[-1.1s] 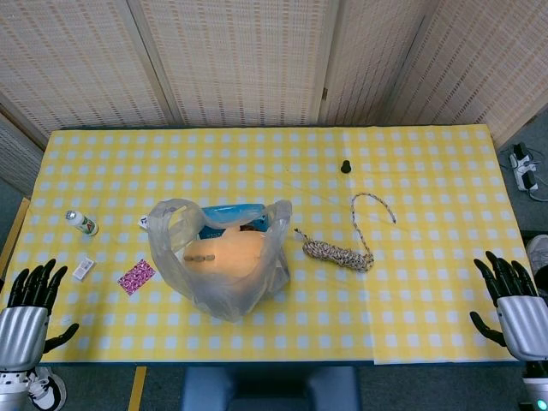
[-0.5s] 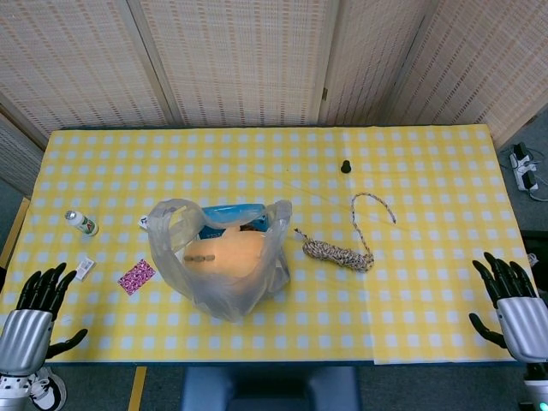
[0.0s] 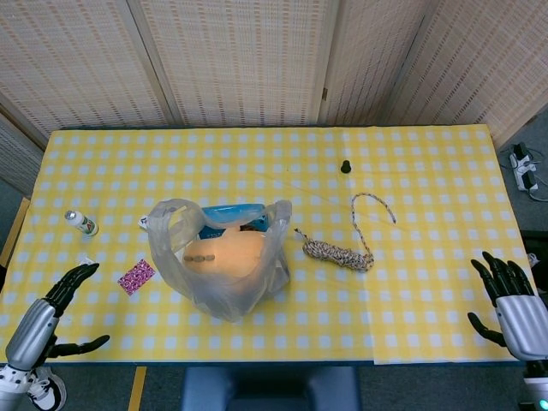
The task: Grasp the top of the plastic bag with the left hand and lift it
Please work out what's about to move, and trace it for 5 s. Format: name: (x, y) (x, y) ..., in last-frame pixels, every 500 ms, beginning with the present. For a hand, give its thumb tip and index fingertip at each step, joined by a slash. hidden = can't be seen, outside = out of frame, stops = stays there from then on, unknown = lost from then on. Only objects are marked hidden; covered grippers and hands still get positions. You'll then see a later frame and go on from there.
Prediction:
translucent plastic bag with contents: (223, 257) (223, 257) (226, 253) (224, 252) (223, 253) (226, 255) (231, 258) (236, 261) stops
left robot hand: (109, 336)/(98, 265) (120, 331)/(144, 246) (142, 298)/(170, 222) (128, 283)/(152, 207) (134, 283)/(164, 211) (158, 289)/(195, 222) (180, 298)/(224, 234) (200, 309)/(250, 248) (219, 303)/(266, 236) (221, 295)/(271, 226) (236, 308)/(289, 247)
right robot hand: (468, 313)/(472, 260) (470, 315)/(474, 261) (475, 313)/(481, 259) stops

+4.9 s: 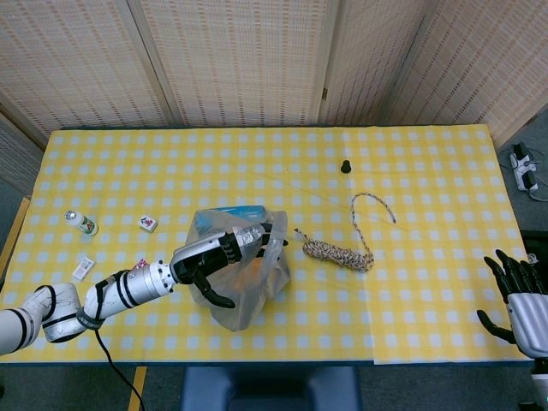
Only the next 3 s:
translucent plastic bag with contents: (239, 264) (238, 265) (241, 271) (244, 279) (249, 288) (245, 283) (235, 277)
left robot hand: (235, 306)/(288, 243) (241, 319)/(295, 262) (242, 335)/(301, 280) (240, 342)/(275, 312) (242, 321)/(240, 314) (225, 281)/(217, 289) (208, 252)/(186, 264)

